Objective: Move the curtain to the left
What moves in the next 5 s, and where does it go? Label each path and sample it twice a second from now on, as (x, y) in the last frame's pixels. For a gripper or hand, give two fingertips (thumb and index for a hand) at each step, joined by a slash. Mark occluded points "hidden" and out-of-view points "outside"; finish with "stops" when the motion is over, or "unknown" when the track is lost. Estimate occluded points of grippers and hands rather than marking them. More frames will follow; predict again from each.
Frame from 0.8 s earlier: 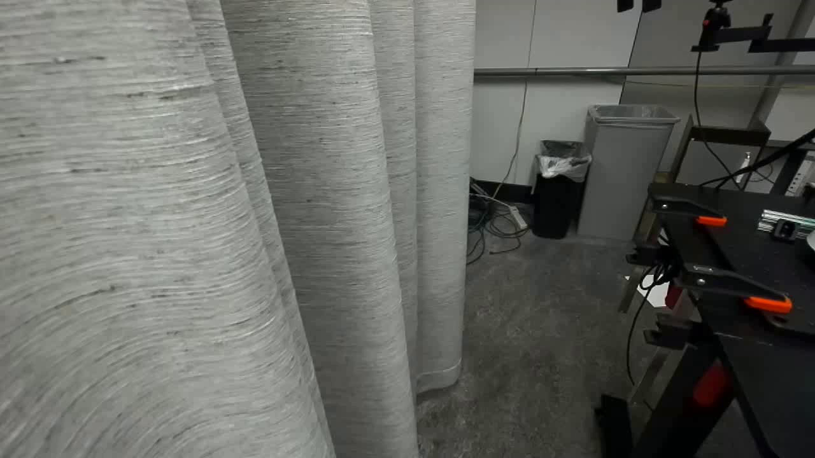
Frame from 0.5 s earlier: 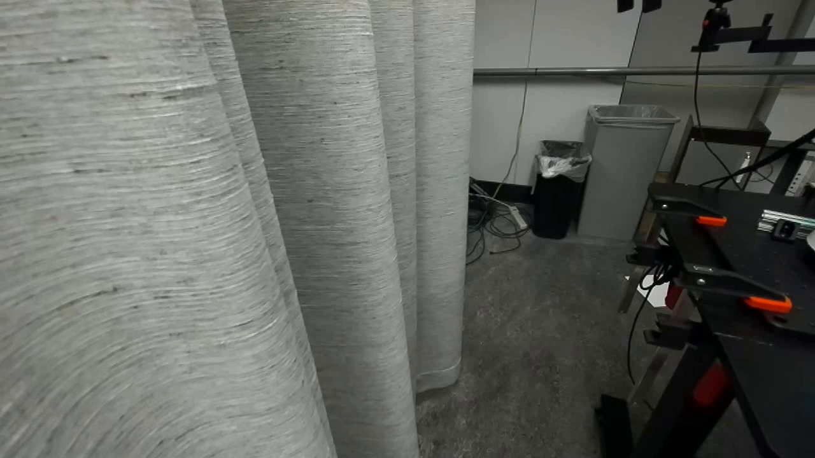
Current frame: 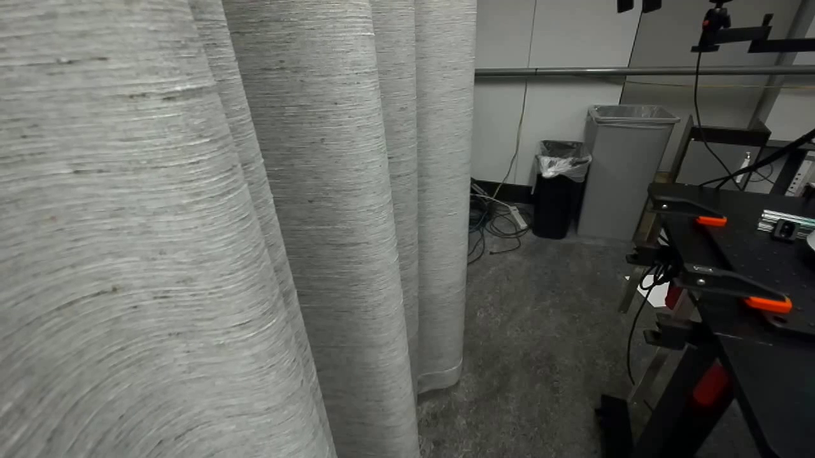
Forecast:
black robot gripper: (623, 11)/(647, 11) (623, 11)/(647, 11) (611, 9)/(627, 13) (594, 6)/(603, 14) (531, 1)/(538, 3) outside outside outside outside outside outside

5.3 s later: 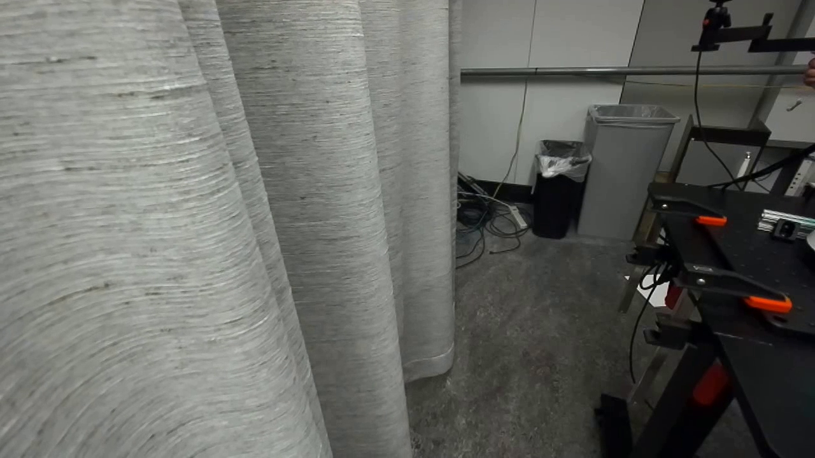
grey textured curtain: (223, 220) (224, 220) (222, 223) (218, 228) (214, 230) (227, 229) (247, 229) (206, 235) (120, 271) (83, 343) (71, 370)
human hand: (811, 61)/(806, 73) (806, 61)/(800, 72) (811, 84)/(805, 90) outside outside outside outside outside outside outside outside

